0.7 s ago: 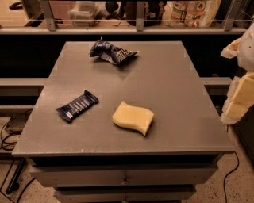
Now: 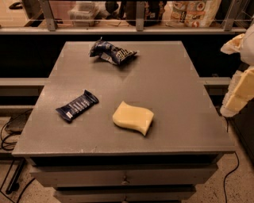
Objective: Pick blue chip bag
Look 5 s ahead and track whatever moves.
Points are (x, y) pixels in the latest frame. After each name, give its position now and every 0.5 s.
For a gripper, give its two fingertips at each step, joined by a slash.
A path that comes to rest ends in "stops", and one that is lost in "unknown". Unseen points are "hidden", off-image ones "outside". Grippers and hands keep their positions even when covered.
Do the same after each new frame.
white gripper with yellow fingers: (225, 113)/(221, 50) (202, 93)/(212, 39) (196, 87)/(208, 36) (176, 84)/(190, 37) (150, 78)/(165, 37) (129, 72)/(147, 36) (127, 70)/(146, 35) (114, 66)/(137, 33) (103, 64)/(128, 34) (96, 63)/(121, 37) (95, 63)/(120, 40)

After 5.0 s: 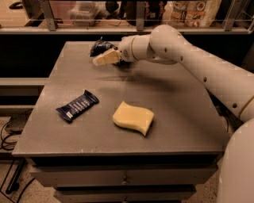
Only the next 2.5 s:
blue chip bag: (112, 53) (111, 52) (110, 52) (108, 50) (102, 27) (98, 7)
white gripper with yellow fingers: (95, 63)/(120, 40) (103, 58)/(119, 45) (109, 52)/(116, 45) (112, 44)/(113, 41) outside outside

